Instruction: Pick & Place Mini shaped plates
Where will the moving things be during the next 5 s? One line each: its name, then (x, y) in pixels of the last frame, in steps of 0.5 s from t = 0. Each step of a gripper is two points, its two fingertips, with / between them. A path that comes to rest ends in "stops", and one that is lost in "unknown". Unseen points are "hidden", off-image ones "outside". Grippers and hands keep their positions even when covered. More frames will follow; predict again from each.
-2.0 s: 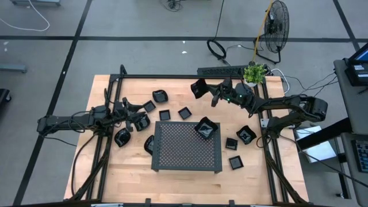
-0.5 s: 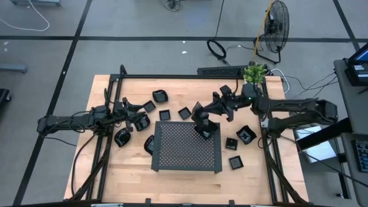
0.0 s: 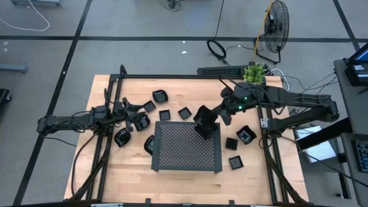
black curved square bowl: (205, 116) (206, 125) (205, 128) stops
robot's right gripper: (211, 112)/(211, 112) (212, 119)/(212, 119) (212, 123)/(212, 123) (211, 124)/(212, 122) (217, 124)/(218, 121) (232, 124)/(235, 122) (243, 134)/(245, 132) (250, 129)/(253, 127) (250, 129)/(253, 127) (248, 130)/(251, 128) (248, 132)/(250, 130)

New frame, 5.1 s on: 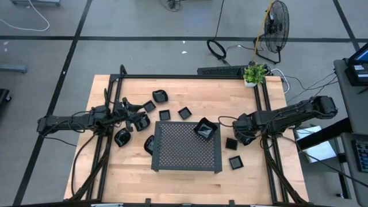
black curved square bowl: (246, 136) (242, 135) (239, 132) (237, 130) (235, 129) (232, 125) (223, 113) (214, 101) (208, 105) (203, 113) (206, 123)
robot's right gripper: (248, 132)/(250, 131) (243, 131)/(246, 130) (236, 125)/(238, 123) (237, 127)/(239, 125) (237, 126)/(240, 124) (239, 126)/(241, 125) (235, 117)/(235, 117) (221, 97)/(221, 97) (211, 91)/(211, 91) (202, 107)/(202, 107) (208, 116)/(208, 116)

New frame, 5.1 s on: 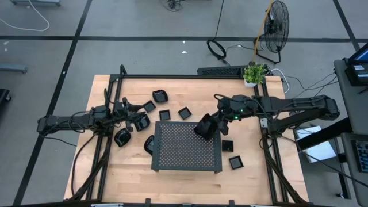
small black square dish: (228, 146) (228, 146) (228, 146) (228, 146) (228, 146) (227, 146) (227, 147) (228, 147) (230, 150) (233, 158) (234, 166)
robot's right gripper: (208, 118)/(208, 118) (208, 120)/(208, 120) (208, 121)/(209, 119) (228, 128)/(230, 126) (234, 138)/(236, 137) (232, 143)/(234, 142) (231, 145)/(232, 144) (231, 145)/(231, 145) (229, 143)/(229, 143) (232, 155)/(232, 155) (231, 160)/(231, 160)

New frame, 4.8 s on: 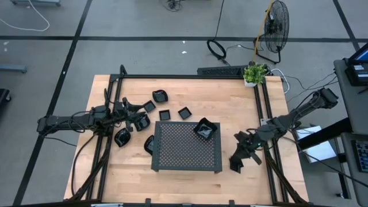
small black square dish: (235, 166) (223, 166) (203, 163) (200, 160) stops
robot's right gripper: (232, 160)/(232, 160) (225, 163)/(225, 163) (199, 153)/(199, 153) (200, 155)/(200, 153) (201, 156)/(200, 152) (205, 164)/(203, 157) (228, 163)/(228, 157) (234, 161)/(235, 156) (234, 159)/(234, 155) (236, 159)/(236, 159) (237, 166)/(237, 166)

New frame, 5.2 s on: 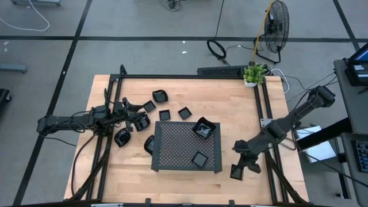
small black square dish: (237, 172) (213, 165) (199, 160) stops
robot's left gripper: (145, 107)/(146, 112) (145, 107)/(146, 112) (145, 107)/(146, 112) (145, 107)/(146, 112) (145, 107)/(146, 112) (145, 107)/(146, 112) (145, 107)/(146, 112) (145, 107)/(146, 112) (144, 105)/(144, 110) (141, 99)/(143, 103) (141, 95)/(146, 97)
robot's right gripper: (238, 168)/(238, 168) (219, 166)/(219, 166) (201, 155)/(201, 155) (204, 155)/(204, 155) (204, 155)/(205, 152) (225, 133)/(225, 130) (228, 127)/(228, 125) (230, 127)/(230, 126) stops

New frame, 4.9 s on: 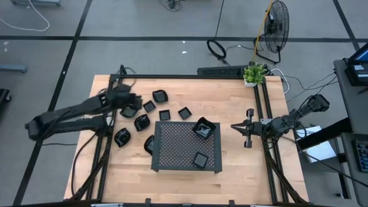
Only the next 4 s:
small black square dish: (149, 106) (149, 106) (148, 106) (150, 101) (153, 96) (158, 98) (172, 125) (172, 129) (170, 109)
robot's left gripper: (137, 94)/(142, 96) (144, 99)/(151, 103) (143, 101)/(148, 104) (146, 103)/(146, 103) (147, 92)/(147, 92) (155, 94)/(155, 94) (169, 125)/(169, 126) (167, 126)/(167, 126) (165, 109)/(165, 110)

